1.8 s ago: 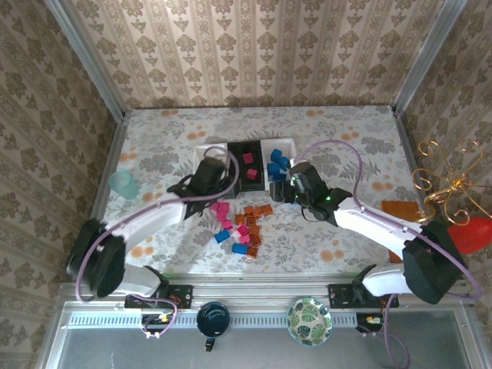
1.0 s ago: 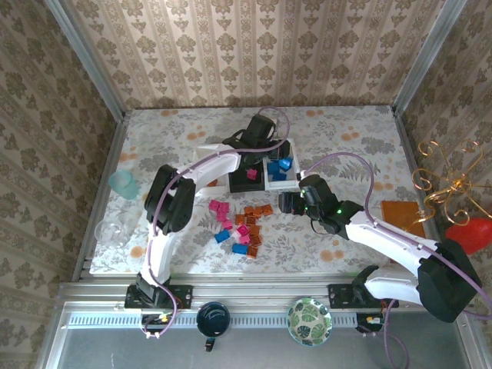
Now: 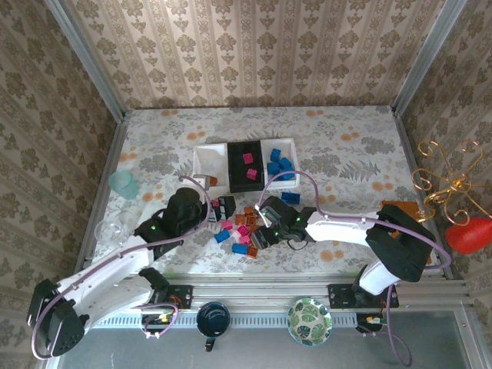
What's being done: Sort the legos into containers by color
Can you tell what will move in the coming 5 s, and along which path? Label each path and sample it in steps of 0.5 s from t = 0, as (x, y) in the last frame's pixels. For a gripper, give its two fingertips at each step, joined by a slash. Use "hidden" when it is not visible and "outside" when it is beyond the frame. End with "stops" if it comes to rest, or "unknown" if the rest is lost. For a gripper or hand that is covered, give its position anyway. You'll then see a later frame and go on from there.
orange lego brick: (254, 240) hidden hidden hidden hidden hidden (204, 163) (204, 163) (204, 163) (204, 163) hidden
robot's left gripper: (206, 196)/(231, 198) (196, 205)/(222, 205) (194, 208)/(220, 208) (192, 210)/(218, 209) (186, 211)/(212, 209) (181, 215)/(207, 211) (192, 218)/(217, 216) (210, 211)/(228, 212) (212, 213)/(226, 214) (216, 214)/(223, 214) (228, 183)/(235, 184)
robot's right gripper: (257, 239)/(270, 231) (273, 233)/(285, 226) (268, 241)/(283, 232) (272, 238)/(279, 233) (242, 204)/(249, 200) (208, 167)/(215, 163) (211, 164)/(227, 158) (234, 180)/(251, 174) (244, 179)/(261, 173) (248, 178)/(265, 172) (263, 183)/(281, 179)

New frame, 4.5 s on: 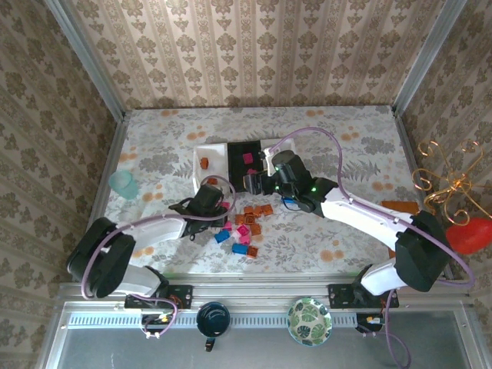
robot's left gripper: (216, 214)/(223, 214) (229, 183)/(236, 183) (245, 158)/(254, 159) (235, 157)/(255, 158) (212, 187)/(238, 190) (203, 196)/(229, 197) (202, 198)/(228, 199) (200, 197)/(227, 198) (192, 201)/(219, 201) (183, 204)/(210, 203) (183, 208)/(210, 206)
robot's right gripper: (248, 178)/(265, 172) (263, 183)/(281, 179) (272, 192)/(290, 187) (264, 206)/(282, 202) (253, 234)/(269, 226) (250, 228)/(265, 222) (262, 229)/(276, 223) (260, 230)/(275, 224) (250, 215)/(256, 211) (206, 176)/(212, 173) (200, 163)/(216, 158)

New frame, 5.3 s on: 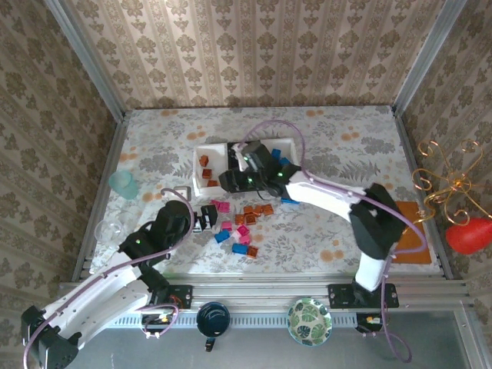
orange lego brick: (252, 251) hidden hidden hidden hidden (216, 176) hidden hidden hidden (218, 161) (218, 161)
robot's left gripper: (184, 208)/(211, 207) (184, 208)/(211, 206) (184, 208)/(210, 206) (184, 209)/(210, 206) (184, 209)/(210, 206) (183, 210)/(209, 207) (184, 211)/(210, 208) (201, 218)/(222, 219) (228, 231)/(247, 241) (234, 240)/(249, 250) (233, 242)/(245, 250)
robot's right gripper: (222, 179)/(238, 173) (249, 250)/(261, 235) (251, 261)/(262, 243) (253, 254)/(258, 246) (265, 228)/(271, 223) (210, 175)/(216, 171) (195, 157)/(210, 152) (215, 173)/(231, 168) (249, 190)/(266, 185) (256, 185)/(273, 180) (258, 184)/(276, 180)

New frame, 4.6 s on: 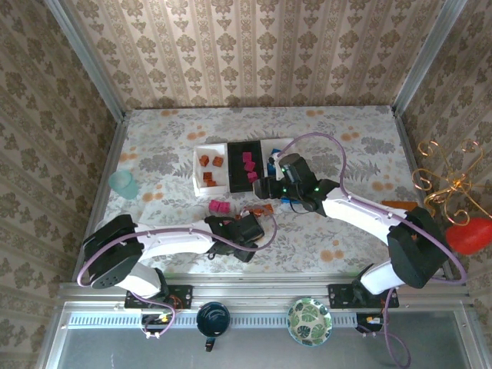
robot's left gripper: (234, 239)/(249, 249) (233, 242)/(245, 250) (231, 242)/(242, 249) (240, 206)/(252, 212) (265, 156)/(276, 160) (268, 144)/(287, 147) (237, 155)/(262, 158) (198, 193)/(225, 194) (192, 201)/(219, 201) stops
robot's right gripper: (257, 185)/(274, 181) (259, 184)/(276, 180) (260, 183)/(277, 179) (281, 182)/(299, 181) (287, 187)/(306, 186) (287, 190)/(306, 190) (250, 217)/(267, 210) (238, 247)/(253, 236) (239, 244)/(250, 236) (242, 230)/(249, 225) (235, 167)/(243, 164)

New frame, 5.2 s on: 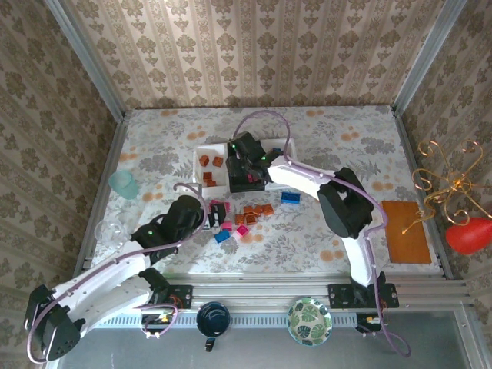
blue lego brick: (222, 236) (222, 236) hidden hidden hidden (244, 207) (266, 183) (279, 169) stops
pink lego brick: (227, 225) (227, 225) hidden hidden hidden hidden hidden (229, 215) hidden hidden hidden
robot's left gripper: (193, 206)/(220, 206) (202, 213)/(226, 214) (213, 225)/(232, 229) (217, 232)/(229, 236) (222, 235)/(228, 237) (239, 211)/(244, 212) (271, 155)/(276, 156) (263, 146)/(281, 150) (229, 175)/(255, 182) (206, 200)/(232, 204) (203, 203)/(229, 206)
robot's right gripper: (232, 165)/(244, 161) (233, 165)/(251, 160) (249, 186)/(267, 180) (252, 185)/(270, 179) (261, 185)/(279, 180) (277, 184)/(296, 181) (287, 186)/(307, 185) (281, 192)/(300, 190) (252, 206)/(267, 200) (239, 210)/(253, 202) (251, 229)/(265, 220)

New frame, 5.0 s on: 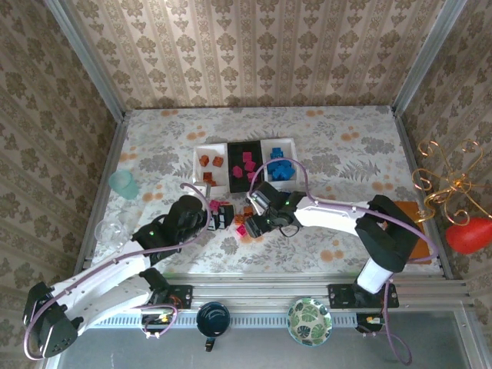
robot's left gripper: (203, 203)/(229, 206) (201, 204)/(227, 206) (196, 204)/(222, 205) (180, 206)/(208, 205) (179, 210)/(207, 209) (183, 210)/(210, 210) stops
robot's right gripper: (251, 229)/(265, 220) (257, 230)/(270, 221) (261, 224)/(266, 221) (216, 180)/(221, 177) (199, 166)/(213, 160) (222, 182)/(237, 175) (258, 209)/(274, 203) (262, 214)/(277, 209) (265, 211)/(273, 208) (223, 179)/(230, 176) (201, 164)/(215, 158)

